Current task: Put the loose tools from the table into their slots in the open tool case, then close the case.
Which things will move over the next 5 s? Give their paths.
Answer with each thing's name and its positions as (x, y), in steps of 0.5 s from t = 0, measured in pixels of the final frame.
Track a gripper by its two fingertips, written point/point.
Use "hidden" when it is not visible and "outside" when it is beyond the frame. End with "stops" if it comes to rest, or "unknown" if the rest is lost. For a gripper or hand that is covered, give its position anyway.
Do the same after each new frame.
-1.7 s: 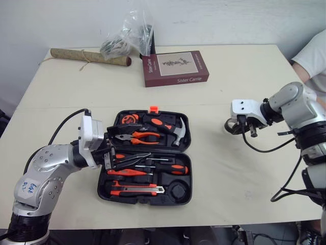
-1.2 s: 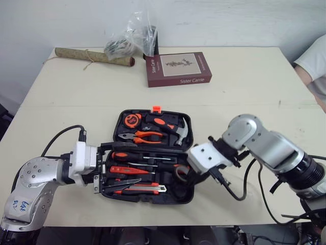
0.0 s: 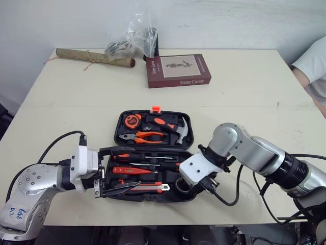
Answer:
black tape roll: (184, 186) (182, 187) (182, 187) (182, 187) (184, 184) (189, 178) (192, 174) (191, 175) (190, 176) (189, 176) (191, 167)
black tool case with orange latch: (152, 156) (150, 156) (150, 156) (150, 156) (152, 154) (157, 149) (160, 146) (159, 146) (158, 147) (158, 146) (159, 136)
left gripper: (135, 150)/(141, 182) (129, 152)/(135, 185) (115, 150)/(119, 170) (101, 149)/(103, 156) (103, 146)/(104, 148) (115, 143)/(117, 145) (126, 139)/(127, 142) (126, 135)/(126, 137) (125, 130)/(126, 133) (125, 126)/(126, 129) (124, 118)/(125, 120)
right gripper: (187, 189)/(189, 193) (185, 186)/(194, 195) (193, 171)/(198, 178) (201, 157)/(202, 161) (201, 148)/(201, 151) (196, 144)/(196, 146) (192, 139)/(192, 142) (190, 134)/(190, 137) (188, 129)/(187, 132) (188, 126)/(188, 129) (192, 118)/(192, 121)

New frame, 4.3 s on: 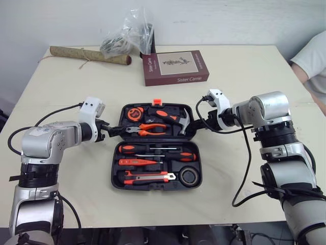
black tape roll: (189, 177) (190, 175) (192, 156) hidden hidden hidden hidden hidden hidden hidden hidden
black tool case with orange latch: (157, 147) (158, 145) (161, 121) (164, 147) (167, 153) (168, 154) (167, 148) (166, 140) stops
left gripper: (125, 128)/(126, 130) (125, 125)/(126, 127) (122, 108)/(124, 110) (110, 134)/(119, 147) (109, 127)/(112, 132) (130, 129)/(131, 131) (140, 127)/(141, 129) (145, 124)/(146, 126) (175, 132)/(176, 135) stops
right gripper: (186, 126)/(186, 129) (190, 126)/(190, 129) (196, 107)/(194, 110) (207, 123)/(201, 136) (213, 163)/(211, 168) (199, 175)/(198, 178) (202, 159)/(201, 162) (210, 138)/(209, 141) (189, 142)/(188, 144) (192, 154)/(192, 156) (188, 156)/(188, 158)

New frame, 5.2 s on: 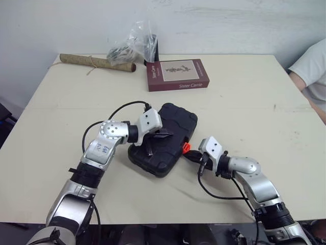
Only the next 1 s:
left gripper: (173, 132)/(174, 134) (176, 133)/(177, 135) (154, 125)/(158, 138)
right gripper: (184, 153)/(183, 155) (183, 138)/(183, 141) (210, 129)/(204, 145)

